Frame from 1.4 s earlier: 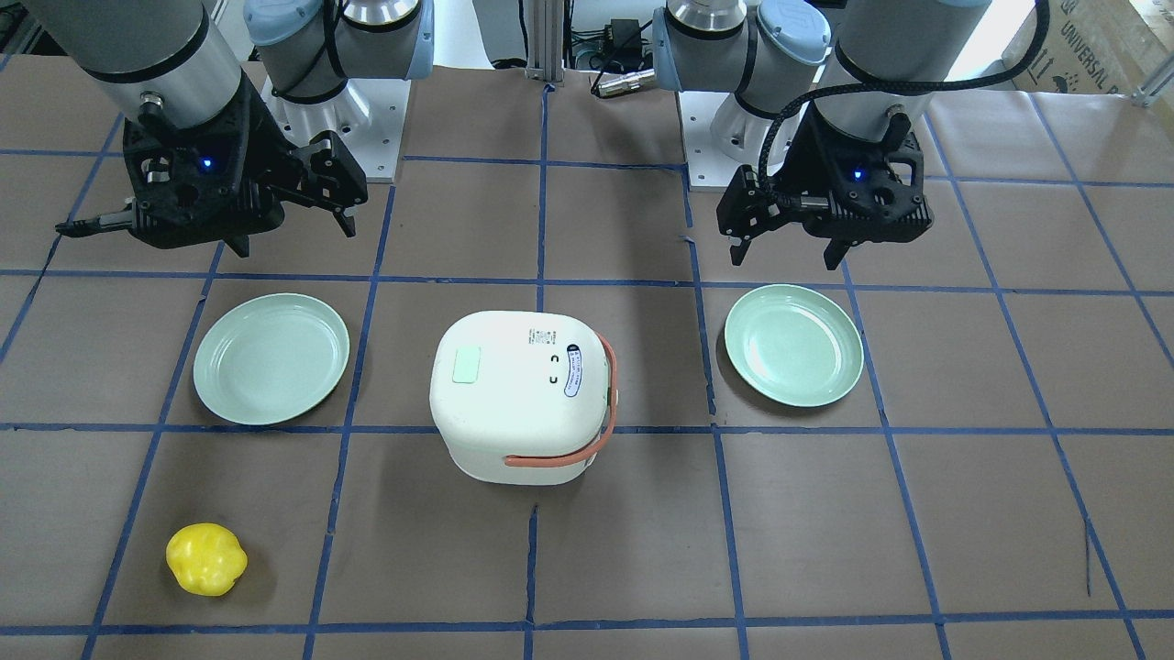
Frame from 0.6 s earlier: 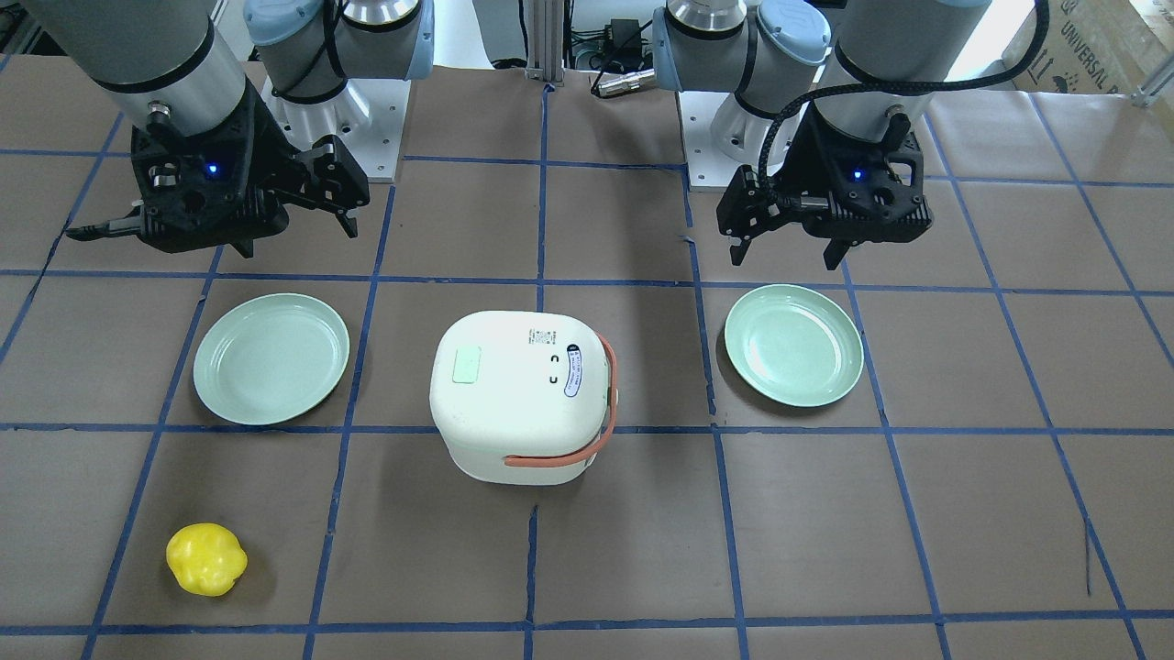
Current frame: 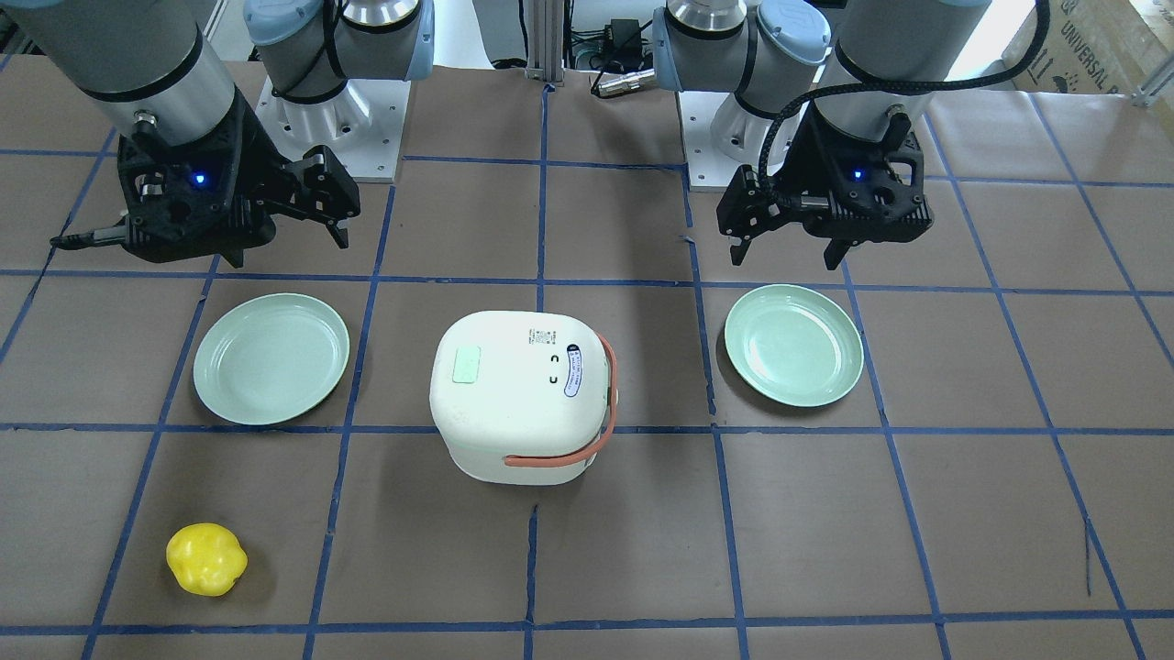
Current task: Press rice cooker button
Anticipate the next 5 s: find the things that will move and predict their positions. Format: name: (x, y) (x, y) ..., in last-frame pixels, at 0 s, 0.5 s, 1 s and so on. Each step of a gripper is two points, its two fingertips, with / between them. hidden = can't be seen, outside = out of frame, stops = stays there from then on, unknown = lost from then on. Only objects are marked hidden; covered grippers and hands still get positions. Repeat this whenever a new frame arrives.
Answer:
robot's right gripper: (341, 240)/(245, 256) (330, 242)/(232, 255) (329, 242)/(231, 255) (330, 243)/(231, 257) (332, 239)/(230, 248) (390, 224)/(290, 235) (458, 276)/(431, 278) (459, 317)/(459, 317) (451, 339)/(451, 339) (451, 353)/(450, 353) (453, 364)/(453, 364)

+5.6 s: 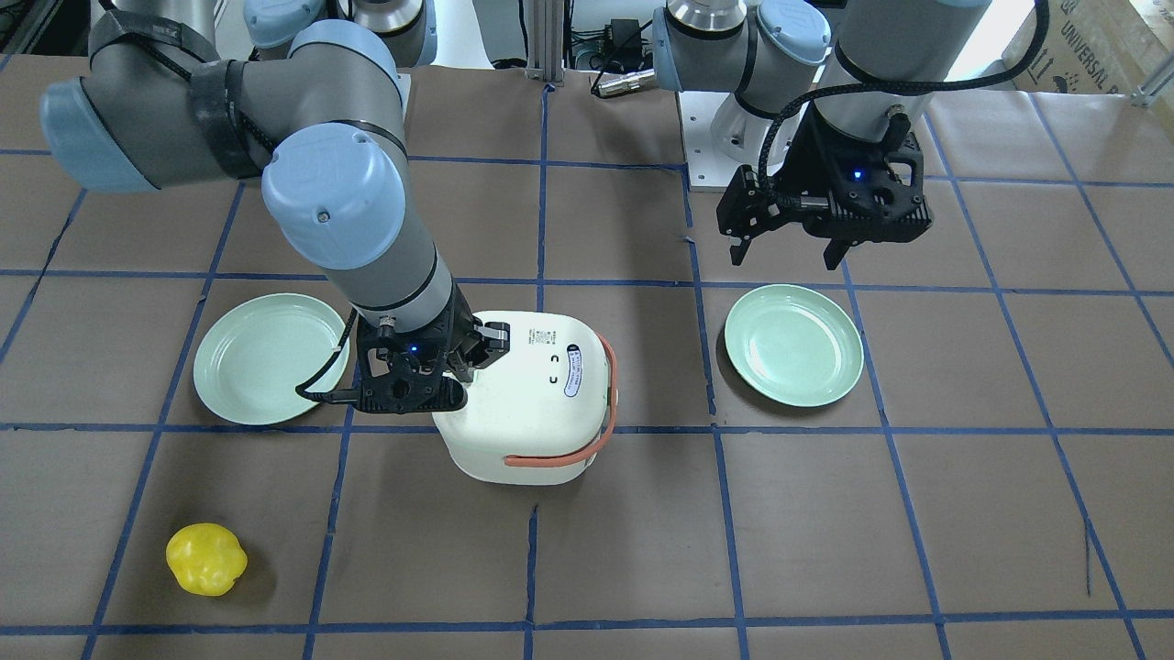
white rice cooker lid: (519, 376) (519, 376) (519, 376) (519, 376) (519, 376) (519, 376) (519, 376) (522, 372) (527, 365) (531, 358) (546, 351)
robot's right gripper: (463, 374)/(463, 374) (465, 378)/(464, 378) (464, 379)/(464, 379) (464, 378)/(463, 378) (458, 376)/(458, 376) (457, 377)/(456, 377) (458, 379)/(457, 379) (458, 379)/(458, 379) (458, 378)/(458, 378) (464, 349)/(463, 349) (464, 297)/(432, 298)

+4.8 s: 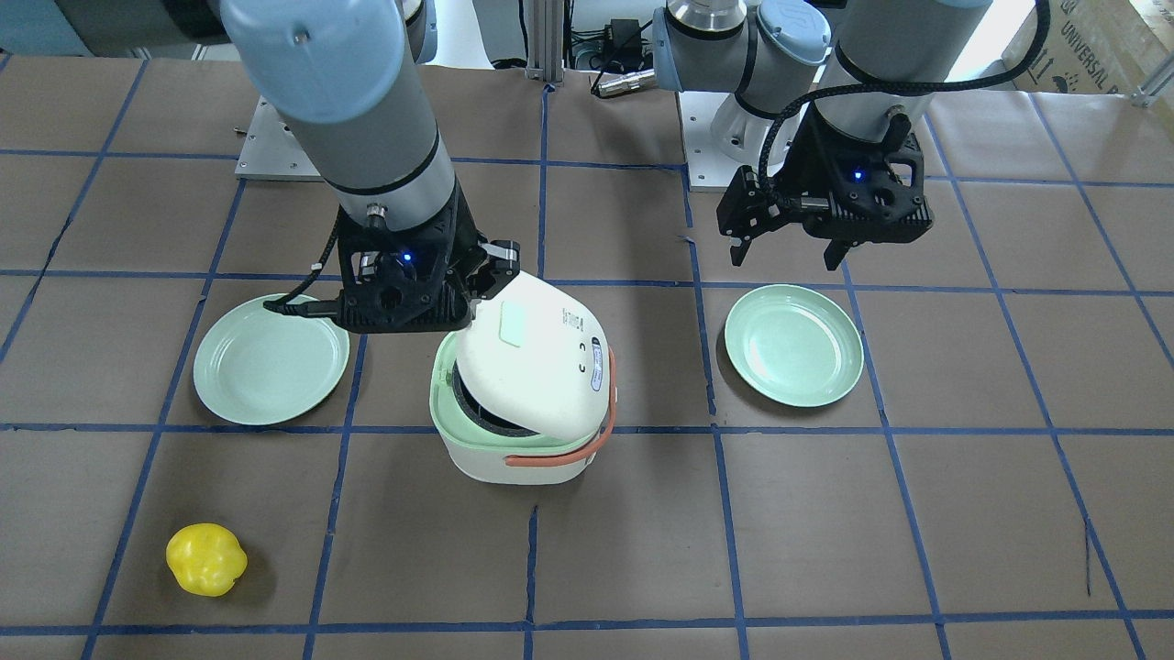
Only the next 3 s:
white rice cooker lid: (534, 354) (559, 347) (585, 341) (598, 337) stops
robot's right gripper: (466, 315)/(459, 316) (440, 290)/(365, 290) (351, 256)/(245, 263) (307, 218)/(210, 223) (301, 214)/(203, 218) (313, 225)/(214, 231) (323, 228)/(225, 235)

